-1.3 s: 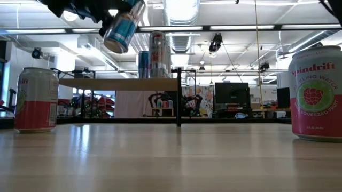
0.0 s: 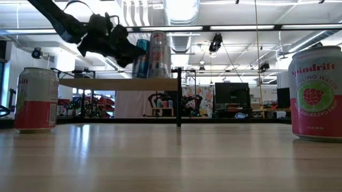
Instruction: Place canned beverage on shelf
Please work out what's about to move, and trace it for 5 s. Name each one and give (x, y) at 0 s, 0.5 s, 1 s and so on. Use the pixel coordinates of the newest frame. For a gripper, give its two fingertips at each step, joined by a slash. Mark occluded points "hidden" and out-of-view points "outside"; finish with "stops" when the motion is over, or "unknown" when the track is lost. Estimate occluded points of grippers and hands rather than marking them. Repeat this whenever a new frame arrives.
robot's left gripper: (146, 59)/(145, 54) (144, 61)/(143, 57) (143, 66)/(143, 58) (137, 59)/(138, 51) (126, 67)/(128, 62) (129, 77)/(133, 71) (124, 77)/(128, 70) (102, 49)/(101, 34) (88, 47)/(85, 28) (63, 37)/(57, 20) (39, 21)/(30, 3)
robot's right gripper: outside outside outside outside outside outside outside outside outside outside/(140, 4) (92, 0)/(108, 22)

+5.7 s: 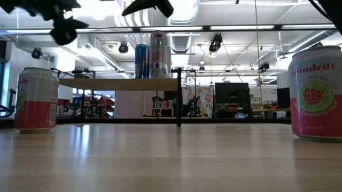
robot's left gripper: (87, 26)/(83, 11) (104, 34)/(101, 20) (91, 31)/(89, 14) (44, 36)/(43, 13) outside outside outside outside outside outside outside
robot's right gripper: outside/(122, 14) (135, 17)/(152, 29) (144, 32)/(158, 39) (122, 61)/(137, 70) (118, 104)/(135, 113) (102, 90)/(118, 103) (102, 90)/(118, 103) (102, 90)/(118, 103) (102, 91)/(119, 103) (92, 53)/(110, 73) outside

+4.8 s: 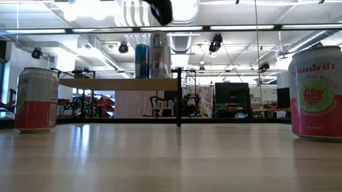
slim blue Red Bull can: hidden (29, 2) (99, 1) hidden hidden hidden hidden hidden hidden hidden (124, 25)
robot's left gripper: outside outside outside outside outside outside outside outside outside outside (126, 15)/(127, 10)
robot's right gripper: outside outside outside outside outside outside outside outside outside outside/(146, 1) outside

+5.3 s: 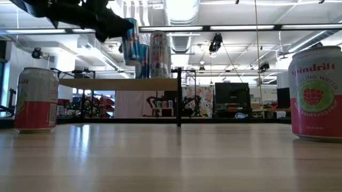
slim blue Red Bull can: (131, 42) (142, 55) (136, 57) stops
robot's left gripper: (132, 31)/(133, 26) (144, 44)/(145, 41) (139, 47)/(140, 43) (139, 49)/(140, 45) (141, 51)/(142, 46) (140, 49)/(141, 42) (136, 34)/(137, 26) (128, 12)/outside (112, 11)/outside (115, 27)/(114, 8) (102, 29)/(101, 15)
robot's right gripper: outside outside outside/(199, 2) outside/(199, 4) outside/(198, 3) outside/(198, 3) outside/(198, 3) outside/(197, 4) (186, 18)/(206, 39) (168, 17)/(186, 39) (276, 13)/(293, 33)

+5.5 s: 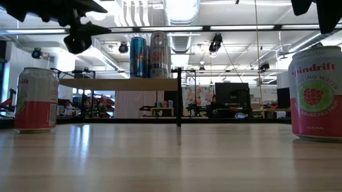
pink and white Spindrift can: (319, 94) (320, 94) (319, 92) (295, 74) (247, 38) (195, 15) (147, 7) (152, 0) (152, 0) (142, 0) (126, 4)
robot's left gripper: (110, 30)/(108, 15) (108, 28)/(106, 13) (98, 51)/(97, 39) (102, 52)/(103, 43) (112, 23)/(109, 9) (130, 17)/outside (143, 11)/outside (163, 12)/outside (160, 6)/outside (155, 1)/outside outside
robot's right gripper: (308, 16)/(333, 33) (304, 63)/(326, 65) (313, 91)/(329, 91) (287, 65)/(304, 74) (237, 25)/(260, 45) outside/(205, 24) outside/(161, 12) outside/(166, 4) outside/(167, 2) outside outside

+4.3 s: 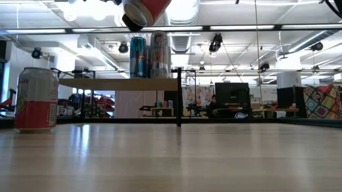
pink and white Spindrift can: (151, 0) (129, 0) (121, 11) (122, 31) (124, 52) (125, 65) stops
robot's left gripper: (159, 3)/outside outside (123, 16)/(122, 6) (120, 46)/(119, 40) (129, 64)/(128, 58) (129, 72)/(127, 67) (129, 75)/(127, 69) (127, 68)/(126, 63) (123, 58)/(124, 54) (123, 46)/(124, 40) (118, 30)/(119, 20)

